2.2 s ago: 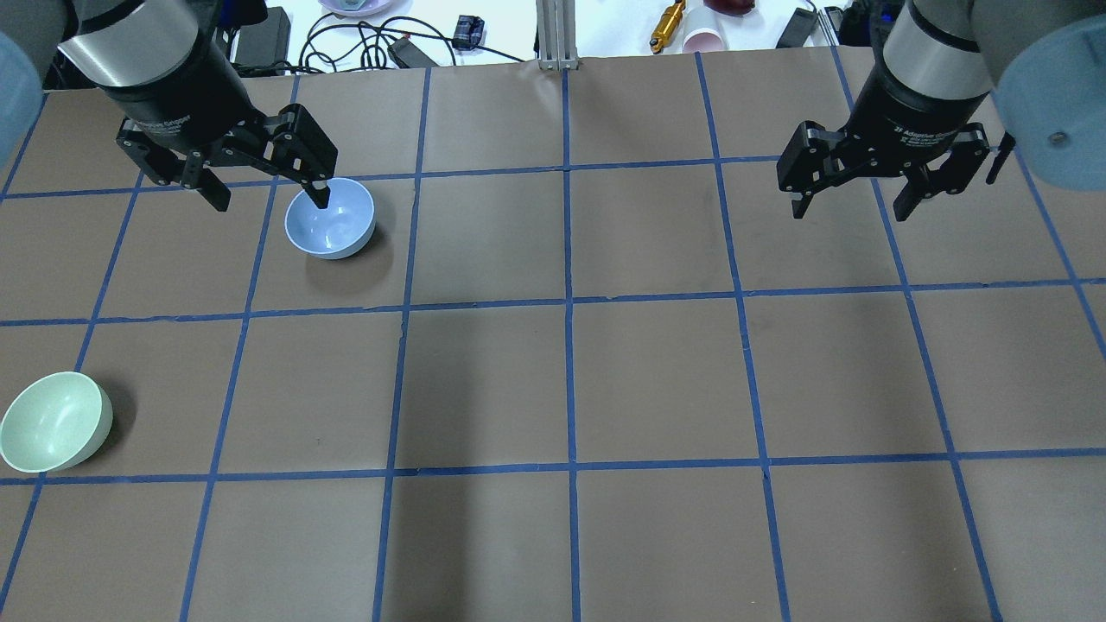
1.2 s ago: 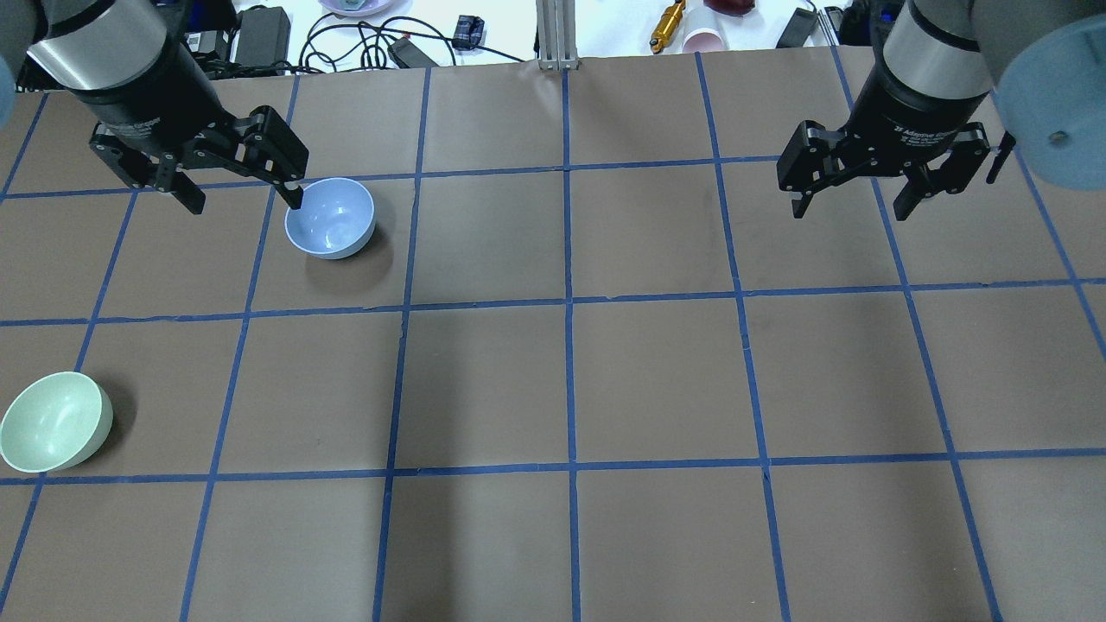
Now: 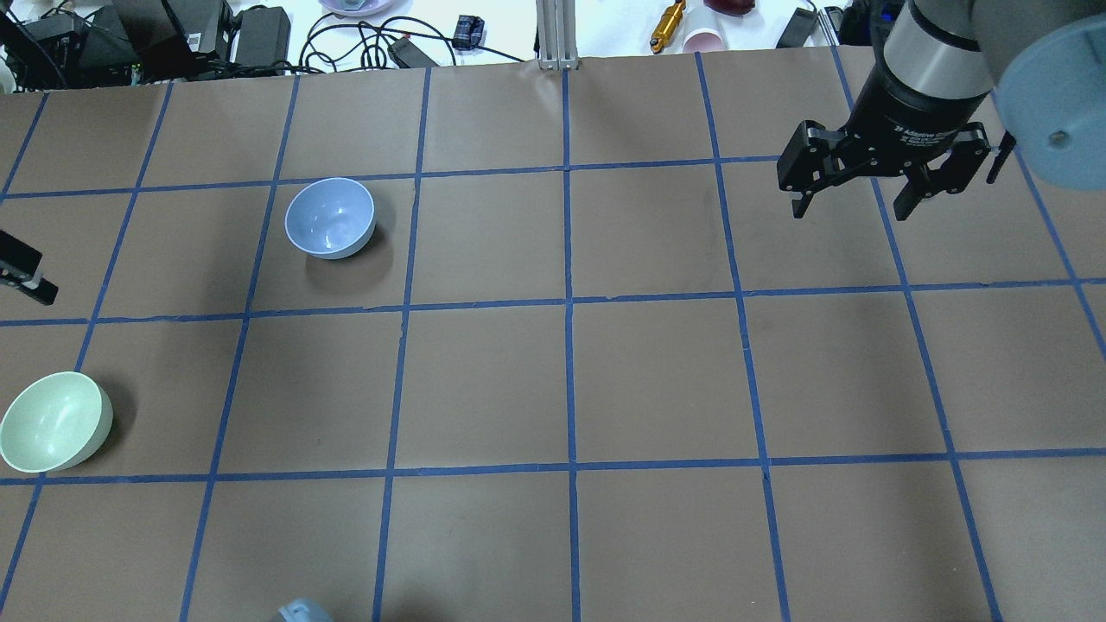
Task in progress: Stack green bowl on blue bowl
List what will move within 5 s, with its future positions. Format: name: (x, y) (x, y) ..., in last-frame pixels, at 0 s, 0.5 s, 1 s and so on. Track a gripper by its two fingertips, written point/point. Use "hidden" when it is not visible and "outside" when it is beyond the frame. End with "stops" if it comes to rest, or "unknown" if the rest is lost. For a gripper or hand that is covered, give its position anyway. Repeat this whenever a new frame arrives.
green bowl: (55, 422) (55, 422) (55, 422) (55, 422) (55, 422) (55, 422) (55, 423) (60, 425) (49, 416) (27, 398) (31, 346)
robot's left gripper: outside/(35, 314) outside/(9, 382) outside/(17, 406) outside/(37, 417) (6, 425)/(53, 424) (17, 429)/(62, 428) (33, 433)/(62, 432) (49, 436)/(56, 435) (45, 433)/(51, 433) (7, 411)/(11, 411) (6, 359)/(10, 359)

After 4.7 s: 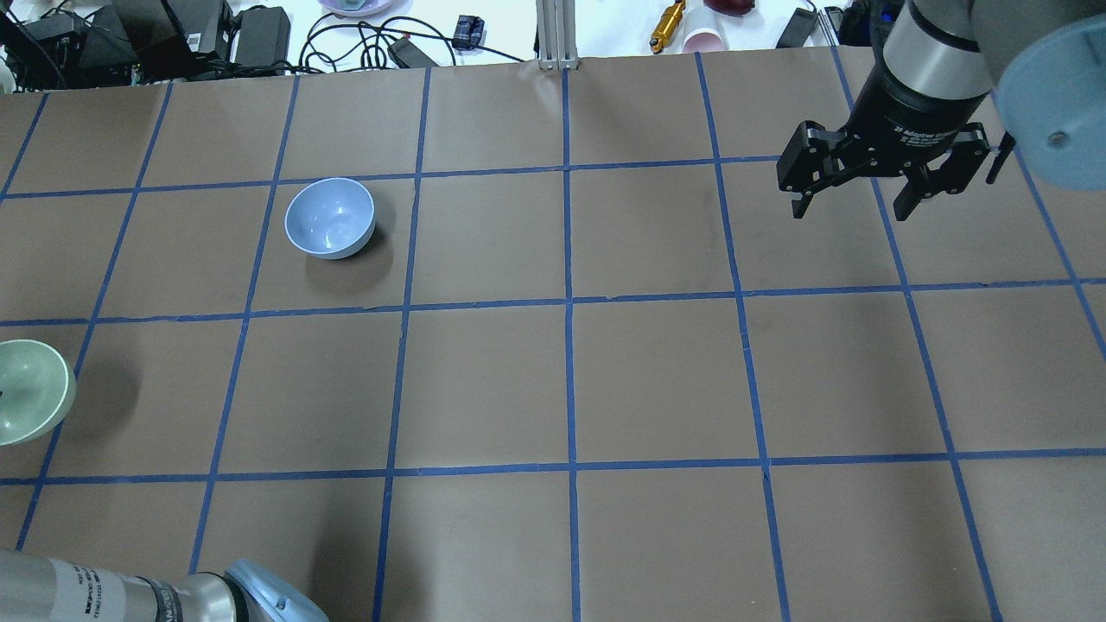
green bowl: (19, 392) (46, 306) (106, 228) (181, 190) (260, 167) (290, 171) (305, 178) (310, 182) (318, 197) (325, 209) (325, 209)
robot's left gripper: outside/(1, 400) (19, 319)/(24, 319) (101, 234)/(105, 232) (197, 200)/(202, 197) (249, 190)/(253, 188) (269, 196)/(273, 194) (287, 203)/(291, 201) (290, 206)/(294, 204) (273, 208)/(302, 192) (251, 189)/(300, 169) (253, 158)/(318, 145)

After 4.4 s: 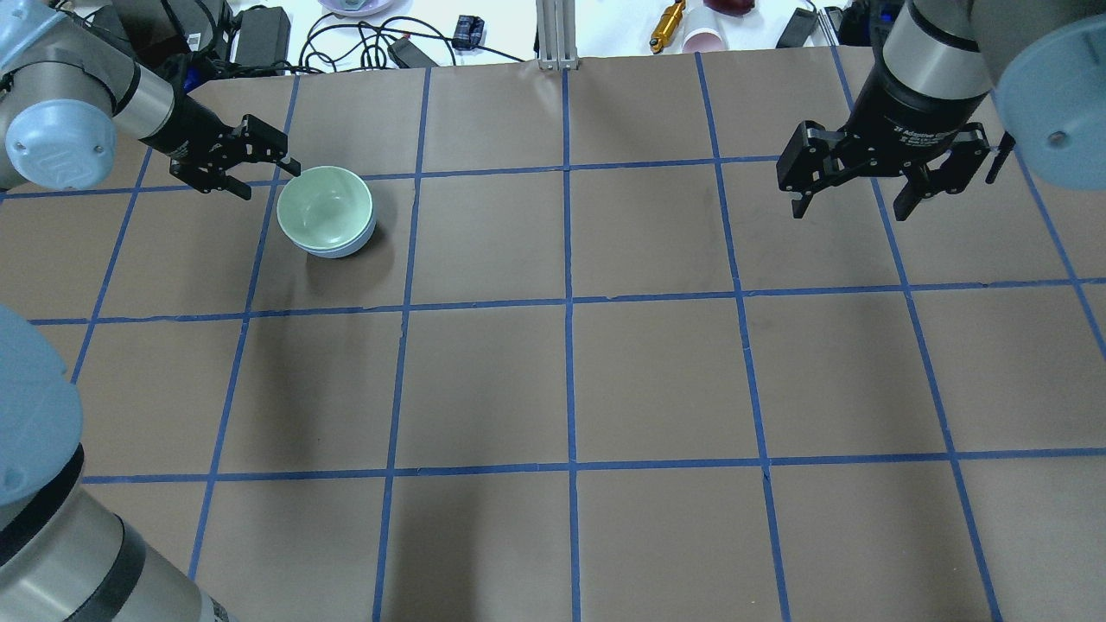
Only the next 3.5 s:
robot's left gripper: (254, 195)/(299, 173) (253, 163)/(315, 150) (252, 151)/(329, 143) (222, 180)/(314, 171) (202, 191)/(299, 183) (210, 190)/(305, 183) stops

